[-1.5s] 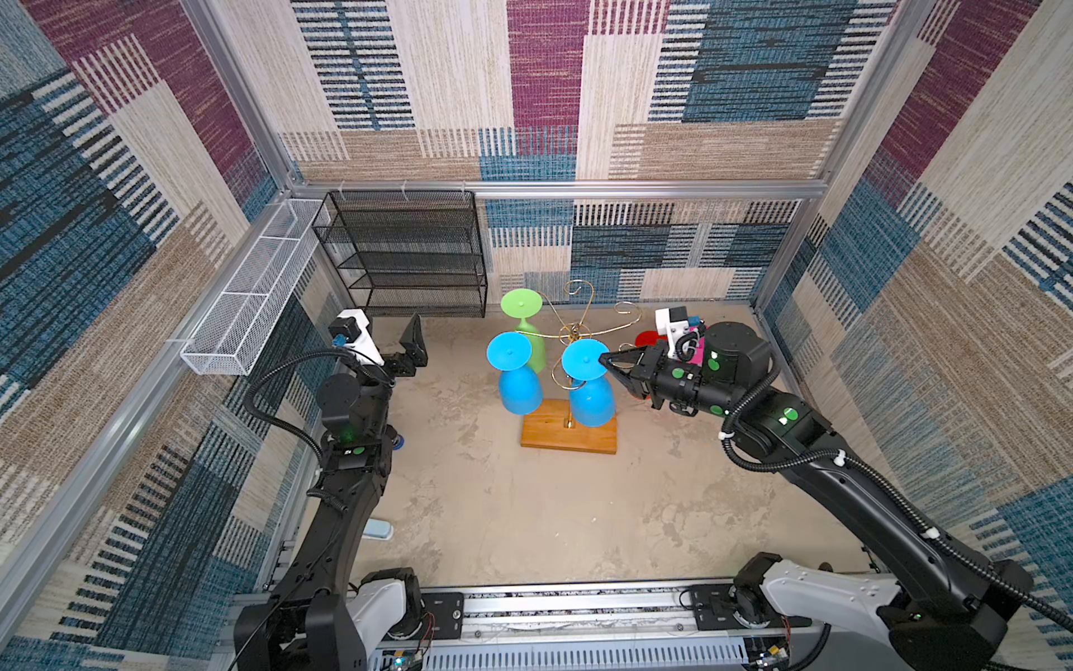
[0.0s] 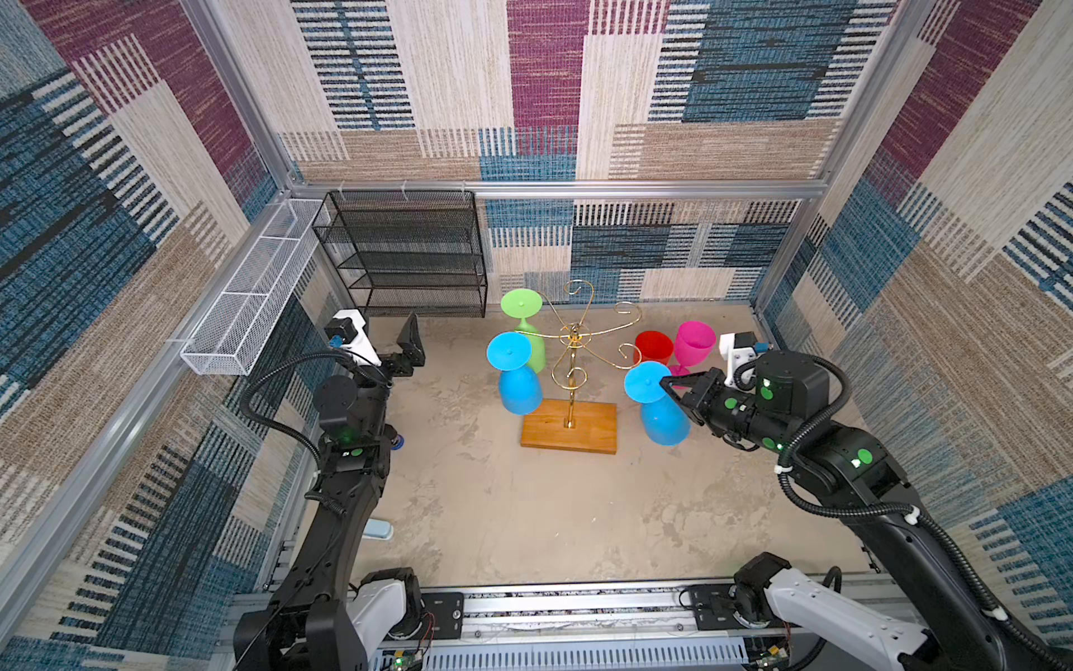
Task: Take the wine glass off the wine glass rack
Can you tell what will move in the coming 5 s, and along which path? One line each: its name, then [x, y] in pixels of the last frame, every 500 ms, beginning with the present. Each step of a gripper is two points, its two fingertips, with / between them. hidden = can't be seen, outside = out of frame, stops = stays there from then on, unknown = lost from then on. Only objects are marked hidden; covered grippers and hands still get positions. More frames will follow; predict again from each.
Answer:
blue wine glass: [657, 404] [664, 326] [671, 247] [617, 229] [548, 226] [548, 216] [550, 206] [538, 206] [525, 210] [511, 215] [499, 207]
left gripper: [414, 312]/[409, 320] [442, 286]/[443, 294] [470, 260]/[478, 269] [490, 245]/[498, 253] [508, 231]/[515, 240] [502, 231]/[507, 241] [496, 228]/[501, 236] [491, 223]/[496, 231] [488, 217]/[494, 223] [485, 211]/[491, 216] [469, 200]/[475, 206]
right gripper: [661, 379]/[661, 384] [663, 314]/[662, 319] [665, 248]/[664, 253] [619, 238]/[618, 243] [562, 242]/[562, 247] [561, 229]/[560, 236] [560, 220]/[559, 227] [553, 225]/[553, 232] [551, 236]/[550, 243] [548, 247]/[547, 255] [535, 253]/[556, 266]

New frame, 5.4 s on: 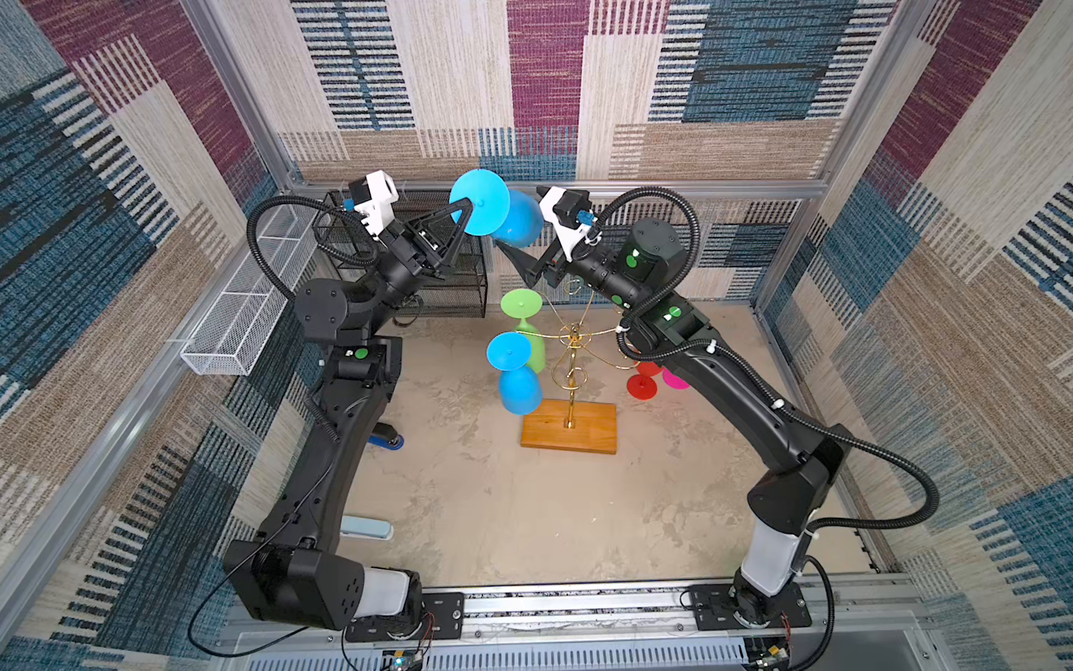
blue wine glass: [498, 208] [495, 208] [496, 225] [484, 300] [409, 366] hidden [339, 403] stops
left gripper: [466, 200]/[473, 206] [464, 201]/[469, 206] [464, 202]/[470, 208] [457, 209]/[468, 220] [430, 244]/[440, 252] [408, 318]/[417, 323] [390, 371]/[404, 375] [379, 392]/[397, 396] [372, 396]/[392, 403] stops
right gripper: [495, 240]/[535, 245] [485, 240]/[525, 230] [488, 236]/[525, 230] [521, 218]/[547, 226] [547, 234]/[572, 234] [578, 252]/[607, 249] [618, 268]/[658, 259] [637, 277]/[682, 264] [644, 285]/[687, 270] [649, 294]/[691, 275] [650, 297]/[694, 277]

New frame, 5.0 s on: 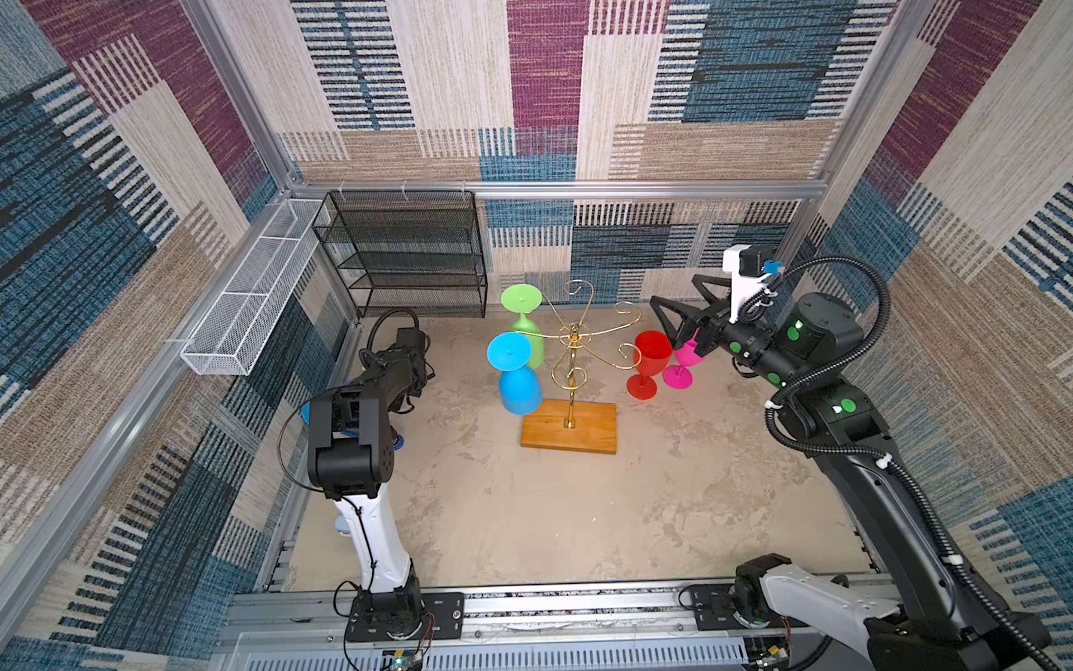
blue wine glass: [334, 406] [335, 400] [338, 397] [343, 396] [353, 395] [358, 393] [360, 390] [358, 389] [355, 385] [361, 374] [383, 359]
left gripper: [365, 398]/[386, 406] [356, 393]/[374, 403] [351, 391]/[370, 401] [348, 390]/[366, 398] [344, 384]/[361, 391] [350, 385]/[365, 391] [355, 387]/[368, 392] [353, 385]/[363, 390] [349, 379]/[358, 384] [354, 368]/[361, 373] [373, 355]/[379, 361]

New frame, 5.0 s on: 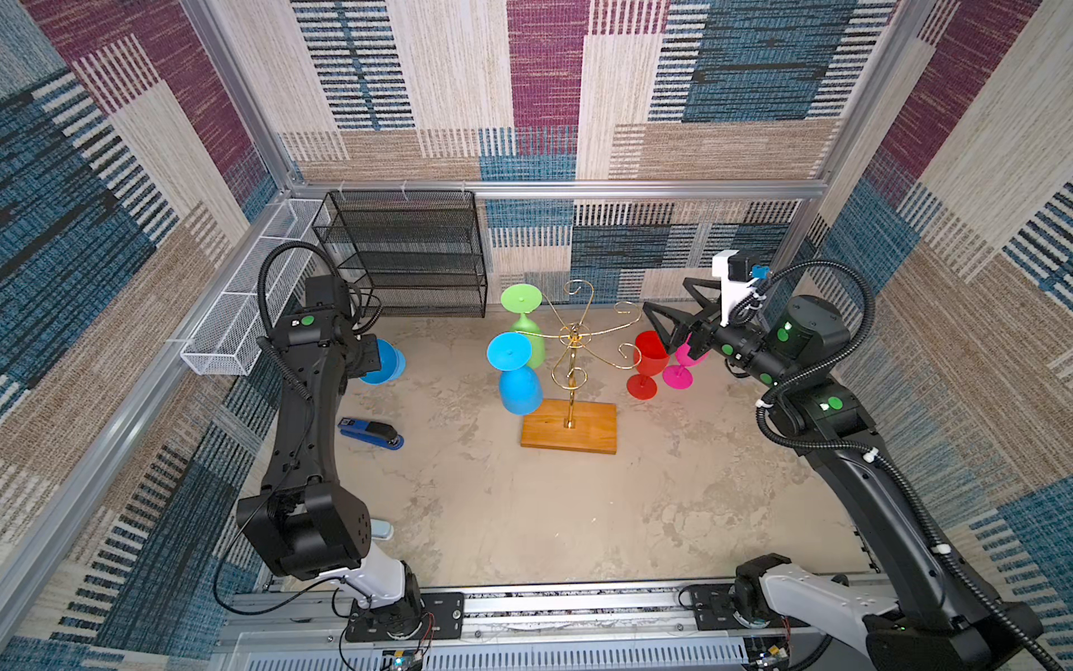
blue wine glass: [379, 361] [443, 335] [453, 352] [440, 371] [444, 382] stops
left gripper: [369, 357]/[376, 362] [422, 329]/[422, 337] [439, 341]/[436, 347] [433, 356]/[428, 361] [437, 364]/[431, 369] [434, 358]/[423, 361] [431, 321]/[424, 331] [446, 321]/[442, 331] [479, 332]/[478, 342] [498, 344]/[498, 351] [501, 347]/[501, 352]
right gripper: [642, 302]/[684, 280] [646, 299]/[686, 277] [647, 295]/[687, 273] [641, 298]/[681, 278] [640, 299]/[679, 278] [640, 297]/[679, 277] [643, 287]/[684, 268] [645, 280]/[689, 262] [640, 289]/[682, 272] stops

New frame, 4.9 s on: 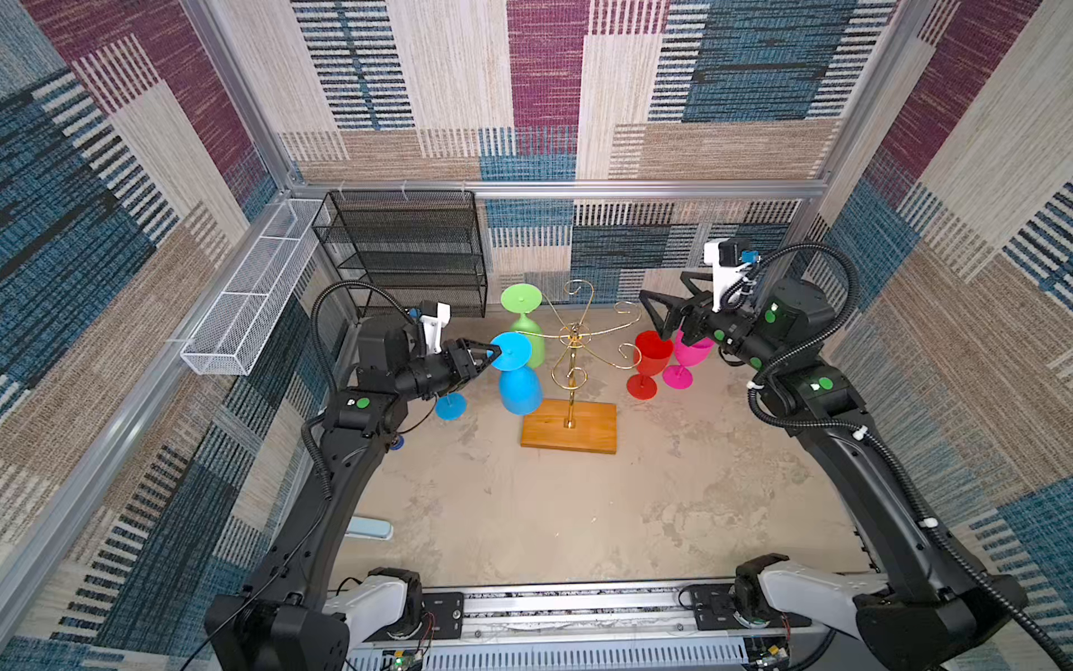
blue wine glass: [515, 374] [520, 376] [506, 364] [508, 359] [514, 355] [521, 352] [525, 356] [530, 362] [527, 379] [500, 387] [451, 355]
left gripper: [501, 347]/[501, 352] [498, 347]/[498, 352] [496, 342]/[496, 347] [496, 335]/[496, 341] [503, 333]/[503, 338] [509, 330]/[509, 336] [513, 334]/[513, 341] [519, 339]/[519, 345] [516, 356]/[516, 361] [486, 367]/[486, 372] [434, 341]/[435, 346]

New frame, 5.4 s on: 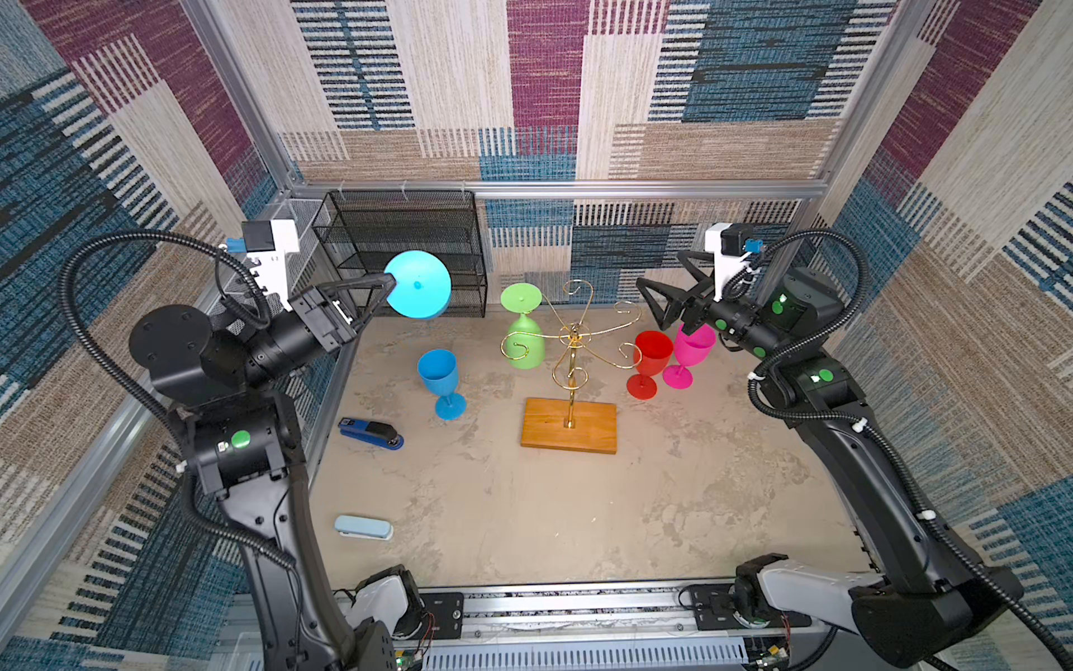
blue wine glass: [418, 287] [469, 264] [498, 252] [502, 247] [501, 247] [502, 247] [511, 242] [544, 225] [558, 244] [541, 270] [523, 286]
left gripper: [392, 277]/[396, 282] [434, 249]/[436, 255] [460, 234]/[462, 241] [465, 229]/[467, 236] [464, 227]/[466, 234] [464, 226]/[465, 233] [459, 223]/[466, 235] [450, 244]/[463, 257] [470, 254]/[480, 267] [479, 252]/[491, 273] [474, 257]/[488, 285]
right gripper: [637, 278]/[679, 253] [571, 294]/[610, 249] [524, 295]/[557, 239] [496, 284]/[532, 237] [490, 281]/[530, 244] [492, 281]/[533, 250] [498, 277]/[542, 251] [528, 266]/[576, 249] [546, 285]/[591, 267] [531, 311]/[575, 290] [516, 326]/[560, 303]

